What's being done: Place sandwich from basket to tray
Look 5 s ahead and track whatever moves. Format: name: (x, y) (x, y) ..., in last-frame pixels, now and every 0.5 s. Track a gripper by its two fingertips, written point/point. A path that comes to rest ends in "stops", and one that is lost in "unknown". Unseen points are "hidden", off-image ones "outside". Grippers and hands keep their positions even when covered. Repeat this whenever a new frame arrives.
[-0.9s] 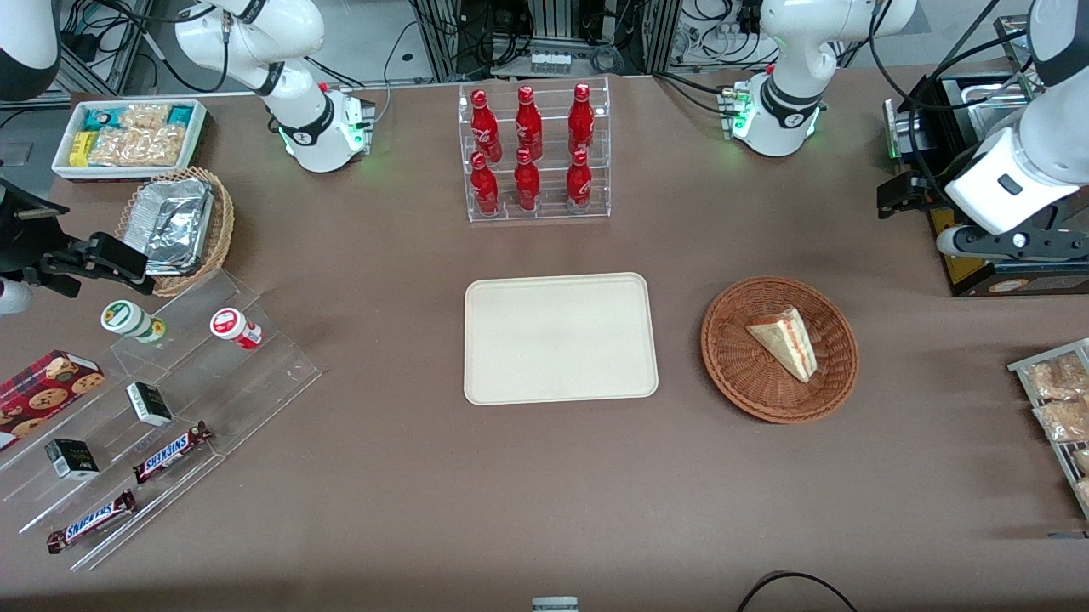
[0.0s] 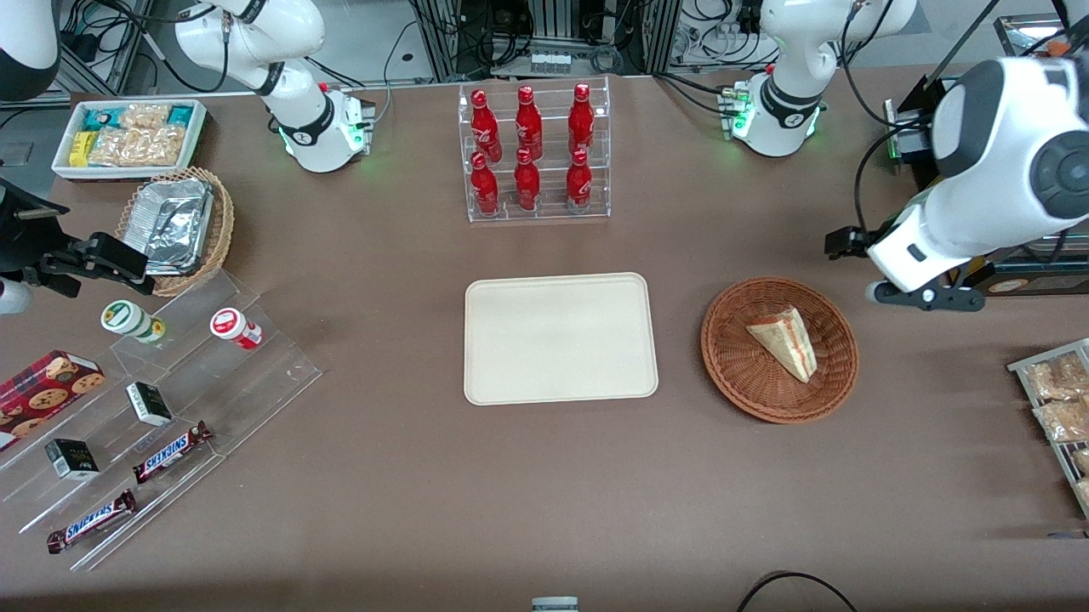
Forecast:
triangular sandwich: (784, 342) (784, 342) (784, 342) (784, 343) (784, 344) (784, 345) (787, 341) (789, 338) (721, 335) (623, 339) (576, 344)
gripper: (838, 253)/(900, 258) (809, 287)/(863, 292) (800, 305)/(850, 296) (786, 322)/(826, 295) (778, 336)/(810, 304) (774, 339)/(804, 308) (791, 326)/(800, 318) (794, 300)/(801, 296) (722, 291)/(730, 290) (622, 297)/(630, 296) (571, 308)/(578, 306)

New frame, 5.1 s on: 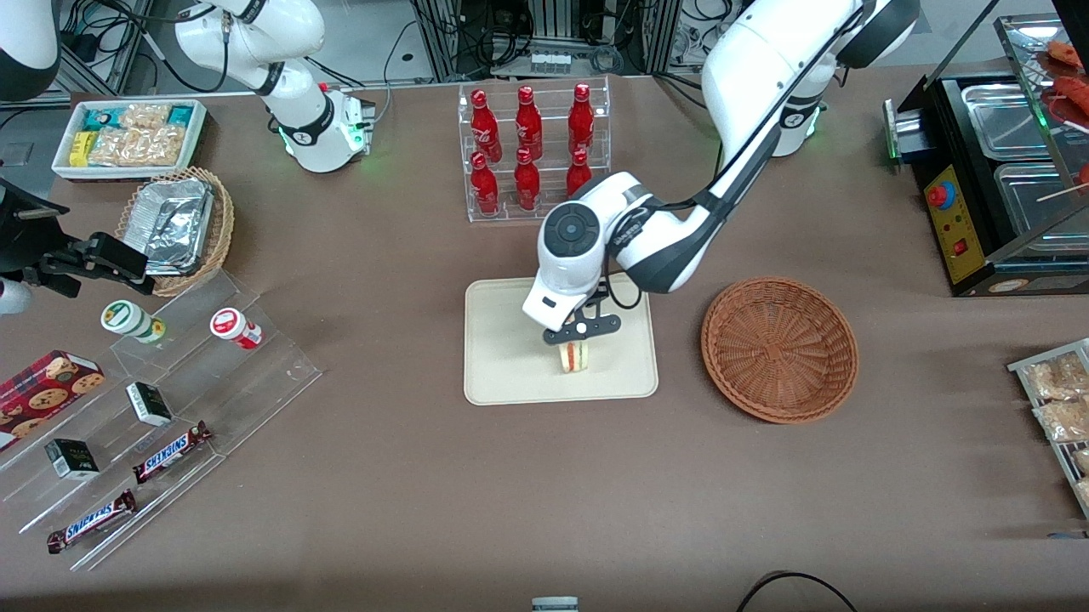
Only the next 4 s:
gripper: (572, 310)/(578, 308) (573, 316)/(579, 314) (567, 317)/(574, 315) (549, 319)/(578, 311) (564, 306)/(612, 295) (637, 304)/(691, 294) (693, 299)/(751, 291) (742, 268)/(803, 268) (800, 236)/(865, 241)

